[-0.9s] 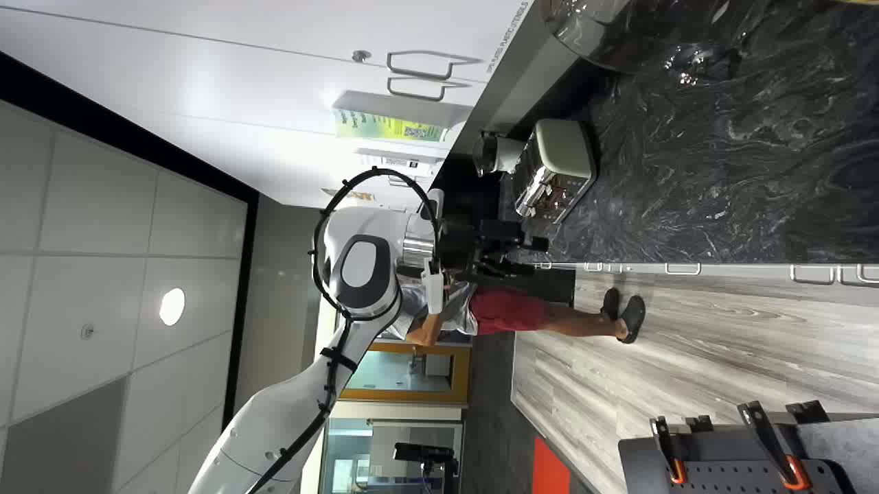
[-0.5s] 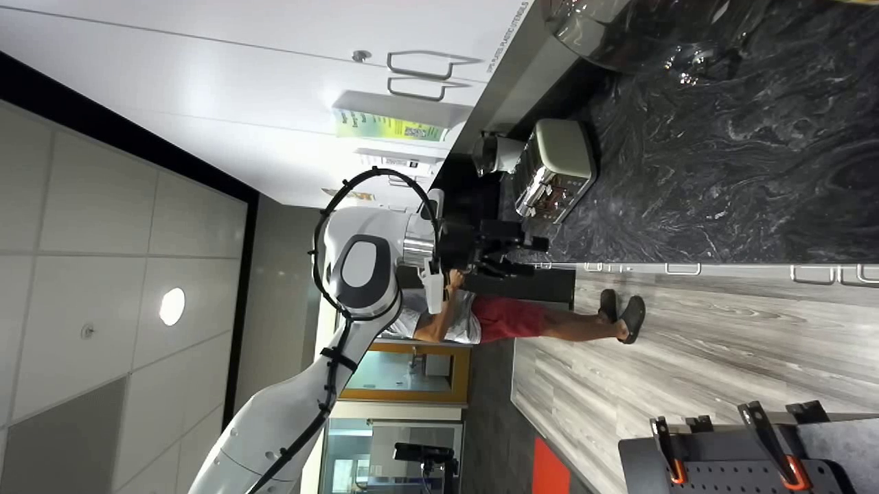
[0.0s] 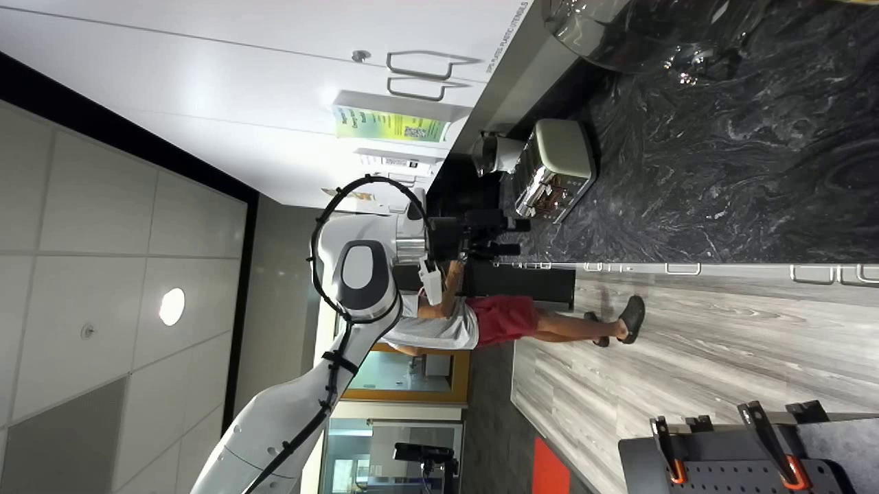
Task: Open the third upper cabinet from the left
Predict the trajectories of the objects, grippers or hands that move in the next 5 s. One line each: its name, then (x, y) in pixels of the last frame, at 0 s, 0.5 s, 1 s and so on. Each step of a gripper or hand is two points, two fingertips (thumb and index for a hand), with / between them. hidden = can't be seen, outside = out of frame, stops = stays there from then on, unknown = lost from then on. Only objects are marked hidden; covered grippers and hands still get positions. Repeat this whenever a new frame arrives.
human hand on the left: outside outside outside outside (438, 269)/(435, 262) (438, 252)/(433, 244) (440, 247)/(434, 240) (436, 246)/(431, 239) (433, 240)/(430, 229) (438, 251)/(434, 243) (471, 285)/(477, 288)
human hand on the right: (457, 259)/(463, 255) (459, 246)/(465, 242) (454, 245)/(460, 240) (458, 255)/(464, 252) (464, 269)/(471, 267) (464, 260)/(469, 257) (465, 258)/(470, 255) (466, 265)/(471, 262) (467, 281)/(474, 280) (467, 268)/(474, 267) (463, 257)/(468, 254)
gripper: (532, 226)/(522, 249) (498, 209)/(497, 221) (471, 189)/(477, 191) (437, 167)/(447, 162) (432, 164)/(442, 158) (419, 148)/(428, 145) (409, 121)/(414, 128) (422, 118)/(418, 126) (415, 116)/(407, 122) (410, 114)/(404, 120) (408, 98)/(408, 101)

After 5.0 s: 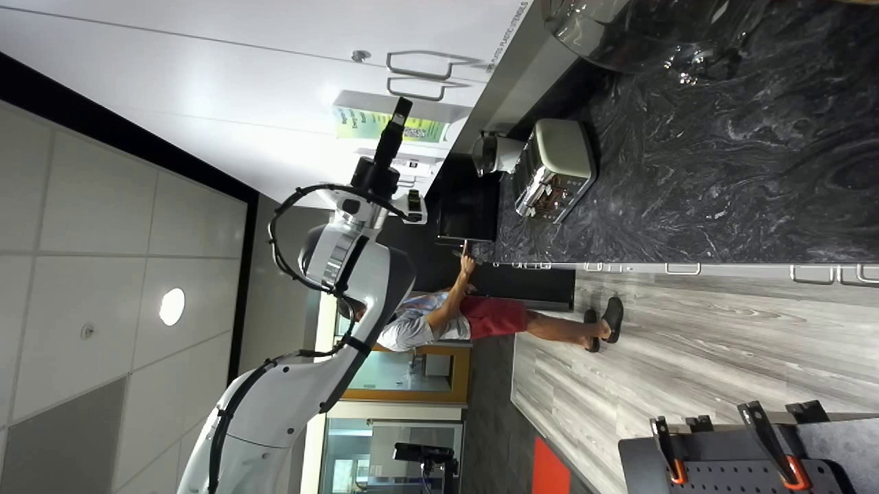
white cabinet door with metal handle: (324, 27) (324, 27) (324, 27) (321, 31) (304, 49) (287, 68) (276, 91) (284, 127) (304, 153) (319, 164) (329, 166)
human hand on the left: (471, 285)/(477, 288) (473, 281)/(479, 285) (479, 284)/(486, 289) (480, 301)/(487, 303) (479, 316)/(485, 319) (478, 331)/(483, 336) (477, 343)/(482, 350) (477, 343)/(482, 350) (475, 344)/(480, 352) (465, 355)/(469, 365) (451, 371)/(452, 383)
human hand on the right: (463, 257)/(468, 254) (468, 265)/(474, 263) (484, 304)/(491, 307) (479, 338)/(483, 343) (478, 352)/(482, 357) (476, 367)/(481, 370) (475, 377)/(481, 380) (475, 376)/(482, 380) (473, 376)/(480, 379) (463, 381)/(467, 387) (447, 390)/(445, 400)
gripper: (408, 98)/(408, 101) (414, 87)/(414, 91) (408, 73)/(411, 71) (411, 68)/(414, 66) (411, 91)/(412, 89) (407, 133)/(408, 129) (401, 204)/(402, 197) (397, 329)/(398, 317) (387, 343)/(390, 296) (383, 269)/(380, 232) (387, 225)/(378, 213)

